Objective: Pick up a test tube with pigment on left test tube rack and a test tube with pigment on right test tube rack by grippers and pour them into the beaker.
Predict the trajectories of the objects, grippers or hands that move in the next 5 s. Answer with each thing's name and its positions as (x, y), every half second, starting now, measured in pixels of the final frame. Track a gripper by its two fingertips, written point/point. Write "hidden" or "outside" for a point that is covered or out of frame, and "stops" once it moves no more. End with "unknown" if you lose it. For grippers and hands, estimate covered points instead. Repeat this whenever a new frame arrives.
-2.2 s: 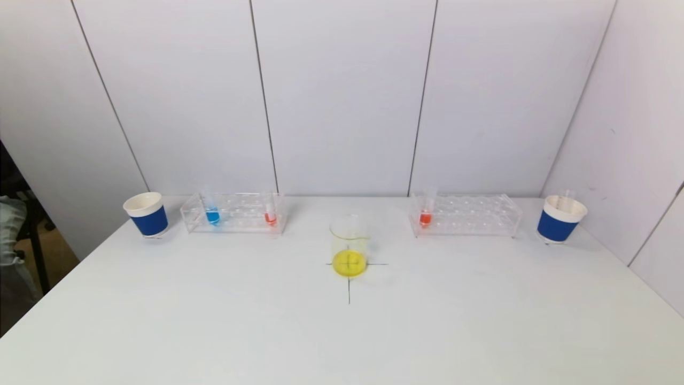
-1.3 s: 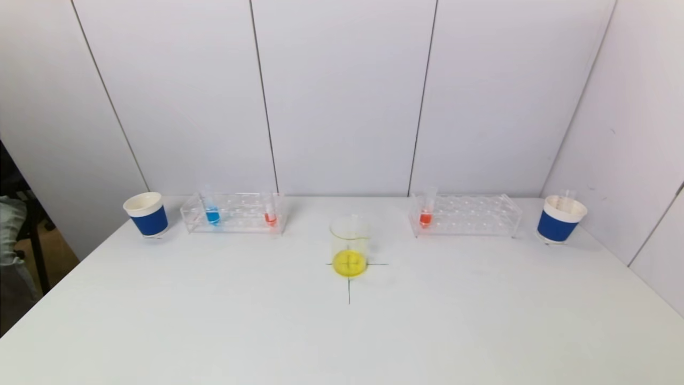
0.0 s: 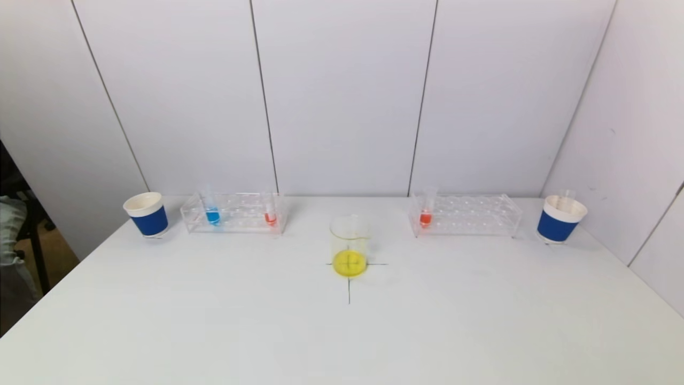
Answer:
robot's left gripper: outside outside (63, 187)/(127, 197) (131, 176)/(187, 180) (183, 181)/(234, 185) (211, 195)/(256, 200) (225, 202)/(267, 207) (230, 199)/(271, 204) (234, 195)/(274, 199) (235, 192)/(275, 196) (234, 191)/(274, 194)

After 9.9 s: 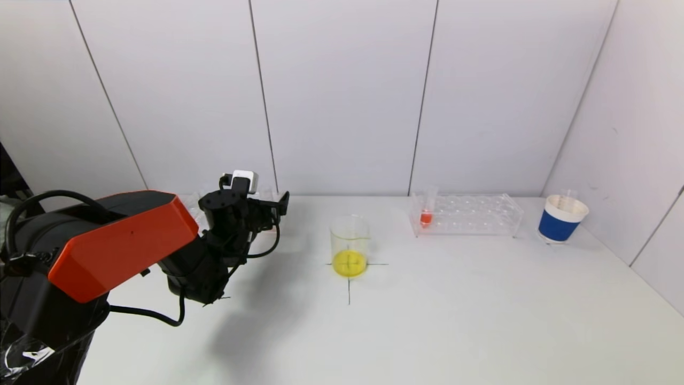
test tube with red pigment: (269, 209) (268, 208) (268, 207) (268, 206) (268, 197) (268, 176) (267, 154) (283, 138) (305, 136) (323, 145) (333, 155)
robot's left gripper: (247, 186)/(283, 189) (260, 187)/(270, 188) (261, 187)/(269, 187) (261, 187)/(269, 187) (260, 179)/(268, 180) (258, 156)/(267, 157) (257, 130)/(266, 130) (277, 108)/(287, 109) (306, 108)/(316, 111) (328, 120)/(336, 127) (342, 133)/(347, 143)

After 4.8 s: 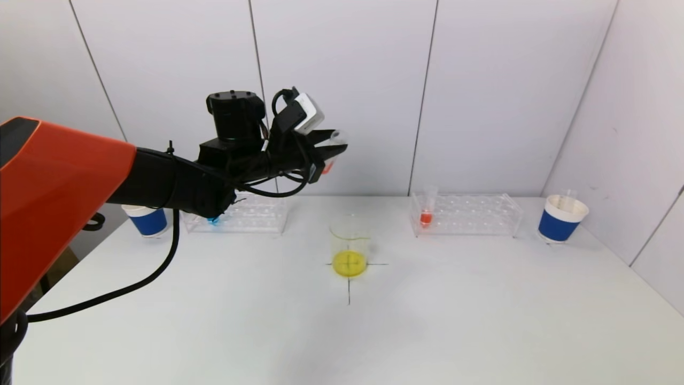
test tube with red pigment: (332, 152) (334, 160) (335, 169) (335, 176) (334, 179) (333, 182) (332, 183) (332, 184) (334, 185) (337, 188) (338, 191)
robot's left gripper: (338, 129)/(344, 137) (344, 141)/(348, 152) (346, 156)/(347, 168) (345, 164)/(346, 176) (345, 168)/(346, 180) (342, 171)/(343, 182) (340, 172)/(340, 183) (341, 173)/(341, 184) (342, 175)/(342, 186) (348, 179)/(347, 189) (348, 185)/(347, 195)

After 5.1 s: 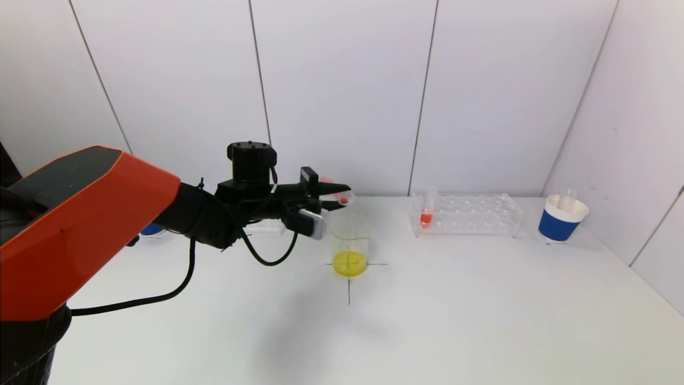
test tube with red pigment: (338, 191) (339, 190) (339, 188) (338, 186) (339, 186) (340, 186) (341, 187) (335, 172) (328, 154) (309, 139) (281, 133)
robot's left gripper: (348, 185)/(347, 195) (348, 184)/(346, 194) (348, 182)/(346, 191) (348, 182)/(346, 191) (349, 182)/(346, 190) (349, 182)/(346, 190) (351, 181)/(349, 190) (351, 168)/(351, 178) (337, 123)/(343, 133) (311, 110)/(320, 117) (281, 102)/(291, 106)

